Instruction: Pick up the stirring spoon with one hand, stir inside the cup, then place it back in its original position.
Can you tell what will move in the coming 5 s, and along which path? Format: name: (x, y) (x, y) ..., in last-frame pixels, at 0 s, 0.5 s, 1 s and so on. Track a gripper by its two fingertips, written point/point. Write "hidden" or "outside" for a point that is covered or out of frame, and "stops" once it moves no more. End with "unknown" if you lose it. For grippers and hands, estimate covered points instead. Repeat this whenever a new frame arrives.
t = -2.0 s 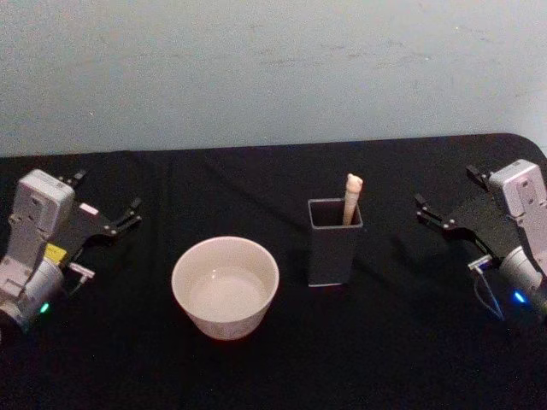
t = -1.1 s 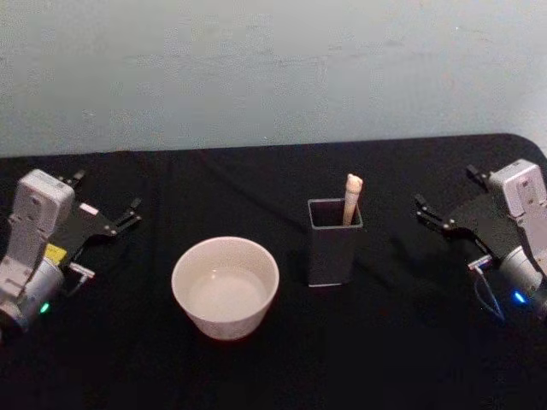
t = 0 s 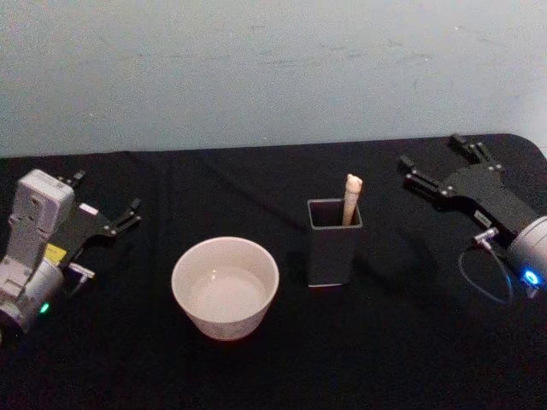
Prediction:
metal spoon with cream handle: (345, 225) (345, 225) (345, 225) (345, 225) (345, 225) (345, 225) (345, 225) (345, 225) (349, 224) (348, 224) (349, 207)
robot's right gripper: (406, 162)/(455, 140) (363, 190)/(407, 165) (342, 195)/(385, 172) (338, 197)/(380, 174) (333, 197)/(374, 174) (333, 197)/(374, 174) (334, 196)/(373, 174) (343, 190)/(364, 179) (350, 188)/(360, 183) (349, 188)/(359, 183) (351, 175)/(360, 170)

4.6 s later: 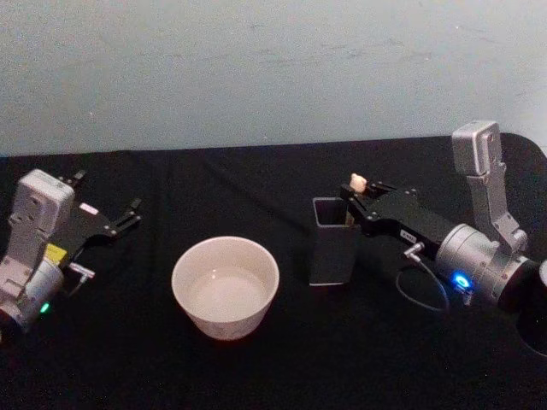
metal spoon with cream handle: (348, 225) (349, 202) (351, 180) (339, 165) (316, 163) (282, 193) (262, 223) (249, 243) (235, 257) (220, 267) (210, 255)
robot's right gripper: (349, 188)/(358, 183) (352, 170)/(361, 166) (356, 141)/(365, 137) (355, 112)/(364, 108) (321, 116)/(330, 112) (282, 149)/(291, 143) (259, 181)/(267, 173) (240, 206)/(249, 197) (229, 220)/(237, 211) (208, 232)/(216, 222) (198, 219)/(205, 210)

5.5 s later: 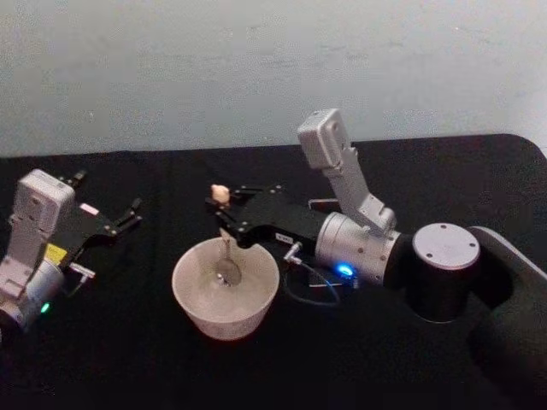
metal spoon with cream handle: (225, 236) (245, 252) (247, 269) (225, 273) (216, 250) (230, 232) (245, 242) (244, 269) (224, 277) (213, 262) (228, 242)
robot's right gripper: (213, 201)/(221, 193) (248, 207)/(255, 199) (244, 243)/(251, 233) (218, 243)/(225, 233) (206, 217)/(214, 208) (220, 194)/(228, 186) (243, 208)/(251, 200) (241, 240)/(248, 230) (214, 246)/(221, 236) (201, 231)/(209, 222) (220, 207)/(229, 199)

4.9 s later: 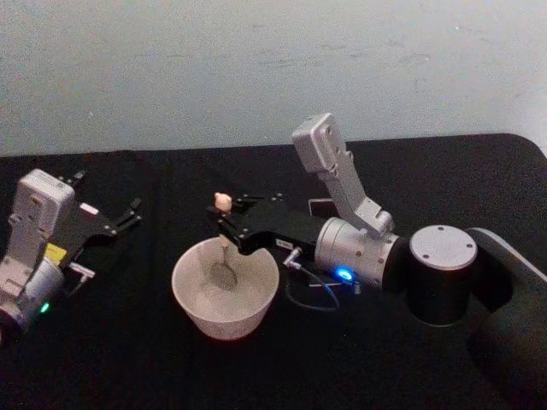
metal spoon with cream handle: (224, 242) (246, 245) (250, 265) (227, 286) (208, 264) (223, 260) (238, 256) (247, 255) (239, 259) (238, 250) (239, 245)
robot's right gripper: (215, 210)/(224, 202) (239, 214)/(247, 206) (244, 233)/(251, 224) (222, 255)/(229, 246) (202, 233)/(210, 224) (214, 211)/(223, 204) (239, 209)/(247, 202) (244, 227)/(252, 218) (235, 224)/(243, 216) (236, 216)/(244, 208) (237, 212)/(245, 204)

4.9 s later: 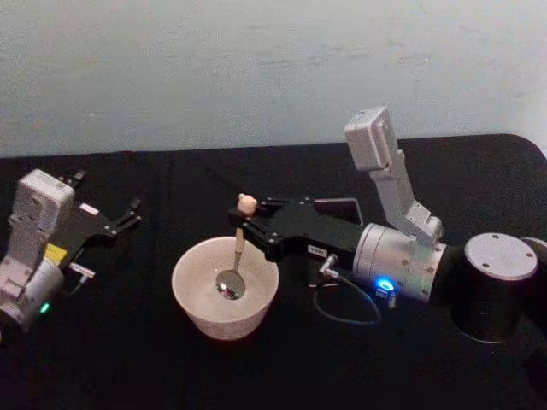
metal spoon with cream handle: (238, 247) (240, 239) (249, 212) (271, 184) (297, 170) (324, 157) (350, 157) (361, 163) (358, 181) (350, 212) (348, 222)
robot's right gripper: (236, 213)/(245, 205) (238, 207)/(246, 199) (250, 176)/(259, 170) (276, 145)/(285, 140) (306, 128)/(316, 124) (336, 115)/(345, 111) (363, 116)/(372, 112) (376, 121)/(385, 118) (368, 141)/(377, 137) (353, 177)/(361, 172) (349, 194)/(358, 189)

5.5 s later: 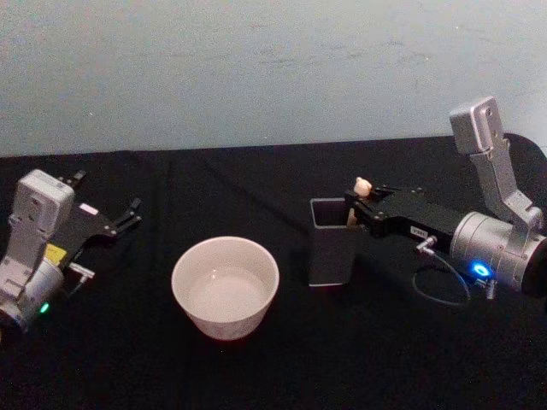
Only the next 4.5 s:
robot's right gripper: (353, 195)/(361, 189) (352, 195)/(361, 189) (352, 194)/(361, 189) (343, 199)/(367, 184) (336, 204)/(376, 179) (362, 149)/(411, 128) (417, 151)/(474, 136) (415, 210)/(469, 194) stops

